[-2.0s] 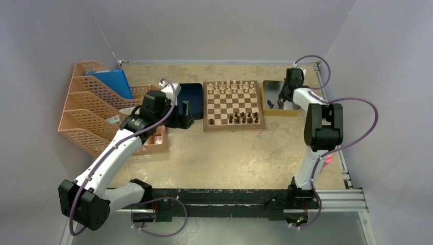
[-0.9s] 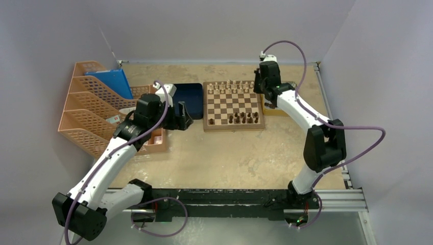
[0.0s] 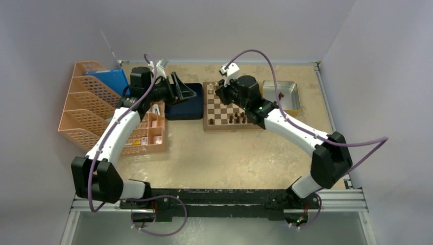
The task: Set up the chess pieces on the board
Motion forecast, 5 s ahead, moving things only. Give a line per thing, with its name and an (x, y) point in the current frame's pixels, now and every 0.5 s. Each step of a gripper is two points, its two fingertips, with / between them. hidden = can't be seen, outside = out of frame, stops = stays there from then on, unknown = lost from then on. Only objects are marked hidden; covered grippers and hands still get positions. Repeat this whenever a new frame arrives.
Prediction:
dark chess pawn: (216, 91) (213, 96) (209, 101) (206, 102) (204, 104) (204, 104) (205, 104) (202, 102) (198, 104) stops
robot's left gripper: (188, 98)/(196, 94) (192, 100)/(198, 96) (199, 101)/(203, 96) (201, 102)/(204, 98) (204, 103)/(206, 100) (202, 104)/(205, 102) (203, 103)/(204, 103) (202, 98)/(203, 97) (196, 103)/(198, 103) stops
robot's right gripper: (217, 90)/(218, 89) (212, 99)/(214, 97) (208, 102)/(209, 101) (206, 104)/(207, 103) (203, 107)/(204, 106) (203, 108)/(204, 106) (204, 107)/(205, 106) (219, 98)/(220, 98) (226, 106)/(228, 105) (229, 107)/(231, 107) (229, 109)/(231, 109)

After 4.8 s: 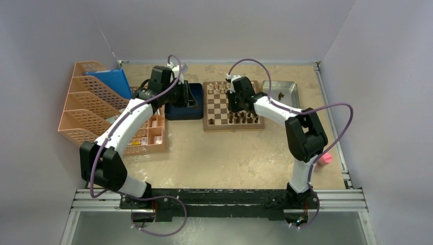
dark chess pawn: (196, 106) (196, 106) (197, 107) (197, 108) (199, 109) (200, 111) (200, 112) (209, 106) hidden hidden hidden
robot's left gripper: (195, 104)/(197, 104) (196, 104)/(197, 104) (196, 104)/(198, 104) (197, 105)/(199, 105) (199, 106)/(200, 106) (199, 108)/(201, 108) (199, 109)/(201, 109) (205, 101)/(206, 101) (222, 105)/(223, 106) (223, 105)/(225, 105) (223, 109)/(224, 110)
robot's right gripper: (229, 108)/(231, 108) (229, 110)/(231, 110) (229, 110)/(231, 110) (229, 111)/(230, 110) (229, 111)/(230, 110) (228, 112)/(230, 111) (227, 112)/(231, 111) (229, 97)/(238, 95) (243, 78)/(264, 79) (253, 73)/(275, 76) (256, 72)/(278, 76)

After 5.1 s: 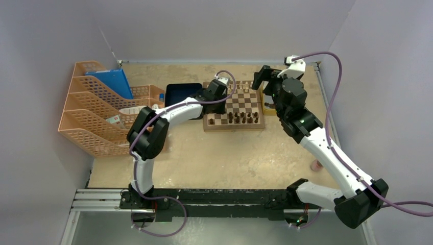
robot's left gripper: (223, 110)/(225, 110) (224, 112)/(226, 113) (223, 114)/(226, 115) (224, 110)/(230, 111) (218, 95)/(228, 96) (198, 98)/(208, 98) (178, 112)/(191, 115) (171, 112)/(184, 115) stops
robot's right gripper: (256, 72)/(279, 75) (256, 72)/(279, 75) (254, 73)/(276, 76) (252, 74)/(273, 76) (247, 77)/(268, 78) (239, 88)/(249, 88) (220, 105)/(224, 103) (221, 112)/(226, 110) (222, 114)/(225, 112) stops

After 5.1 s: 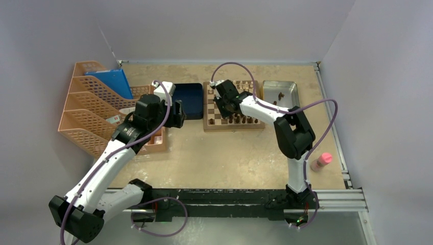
robot's left gripper: (171, 112)/(185, 115) (171, 112)/(185, 115) (171, 112)/(185, 115) (171, 112)/(185, 115) (172, 113)/(186, 116) (172, 112)/(186, 115) (172, 114)/(186, 118) (172, 114)/(186, 118) (172, 114)/(186, 118) (173, 114)/(186, 118) (184, 107)/(195, 109)
robot's right gripper: (222, 114)/(224, 113) (222, 114)/(224, 114) (222, 114)/(224, 113) (220, 114)/(225, 111) (221, 98)/(230, 96) (266, 76)/(274, 77) (281, 90)/(287, 91) (279, 95)/(285, 96) (280, 97)/(282, 98) (281, 89)/(283, 90) (255, 81)/(256, 81)

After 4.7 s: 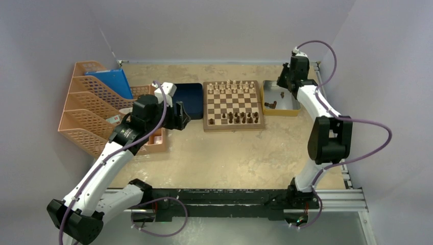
dark chess pawn: hidden hidden (212, 95) (211, 98) (211, 101) (209, 104) stops
robot's left gripper: (177, 115)/(190, 118) (190, 100)/(199, 102) (203, 95)/(210, 96) (206, 98)/(213, 97) (207, 100)/(213, 99) (209, 104)/(212, 102) stops
robot's right gripper: (278, 81)/(280, 81) (227, 94)/(229, 93) (214, 96)/(215, 95) (214, 102)/(215, 100) (213, 102)/(214, 100) (210, 106)/(211, 104) (208, 111)/(212, 104) (215, 111)/(216, 107) (216, 108)/(217, 103) (214, 105)/(215, 102) (213, 104)/(213, 103)

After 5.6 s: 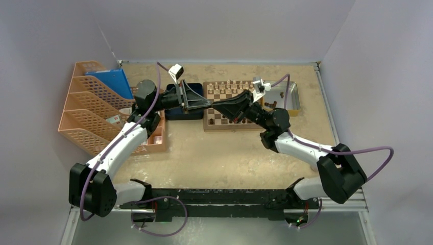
dark chess pawn: (212, 105) (210, 104) hidden hidden hidden (218, 114) stops
robot's left gripper: (211, 104)/(211, 103) (208, 107)/(210, 102) (181, 98)/(189, 99) (167, 111)/(179, 114) (163, 111)/(175, 114) stops
robot's right gripper: (212, 105)/(212, 104) (212, 103)/(212, 103) (216, 83)/(217, 83) (220, 95)/(221, 94) (216, 108)/(217, 108) (217, 112)/(218, 112) (216, 113)/(218, 112) (216, 114)/(217, 114) (216, 115)/(218, 114) (213, 114)/(218, 112) (216, 116)/(220, 114)

